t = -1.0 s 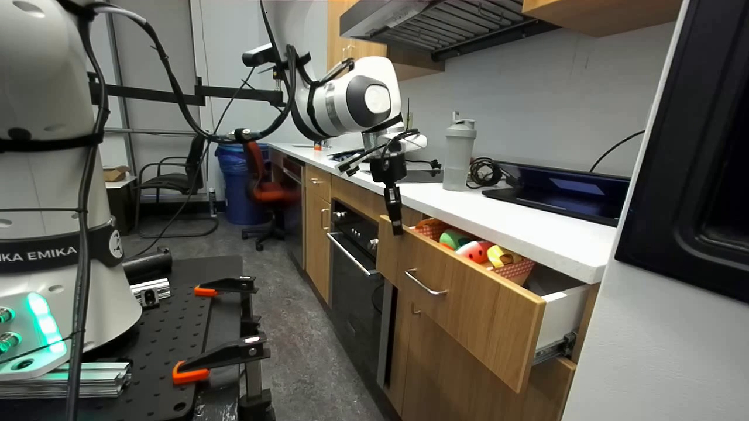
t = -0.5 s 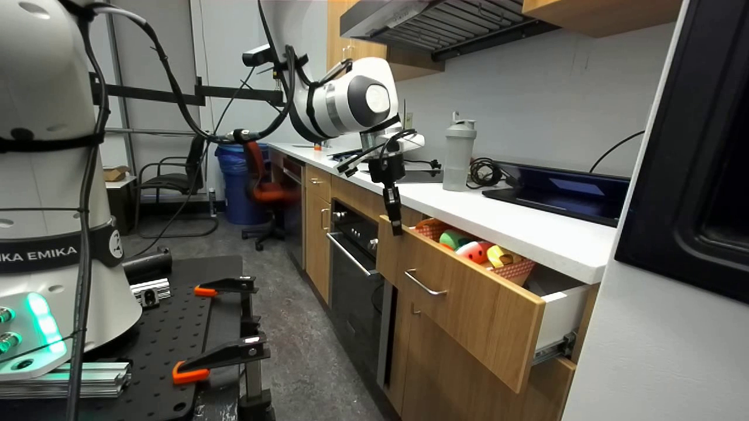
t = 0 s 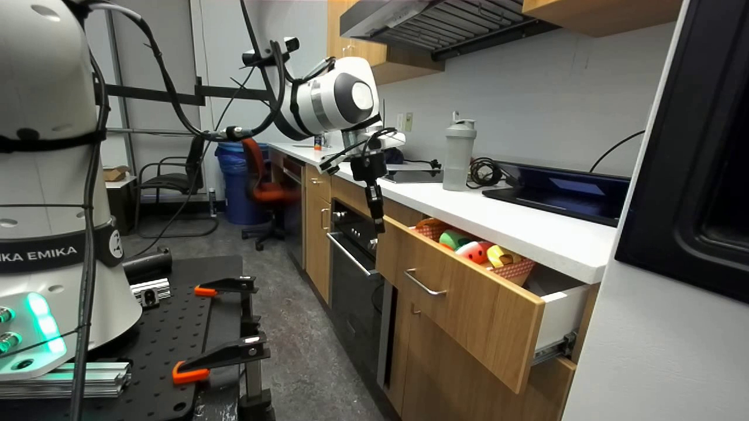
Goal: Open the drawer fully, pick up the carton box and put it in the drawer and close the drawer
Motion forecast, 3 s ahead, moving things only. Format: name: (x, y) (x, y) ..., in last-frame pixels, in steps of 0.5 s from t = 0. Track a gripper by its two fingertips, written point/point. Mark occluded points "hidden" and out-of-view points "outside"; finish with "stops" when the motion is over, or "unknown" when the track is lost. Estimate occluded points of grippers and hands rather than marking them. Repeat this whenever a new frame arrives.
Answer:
gripper: (381, 231)/(381, 231) (346, 229)/(346, 229) (331, 212)/(332, 211) (327, 194)/(331, 192) (322, 172)/(328, 172) (319, 165)/(325, 166) (319, 165)/(325, 166)

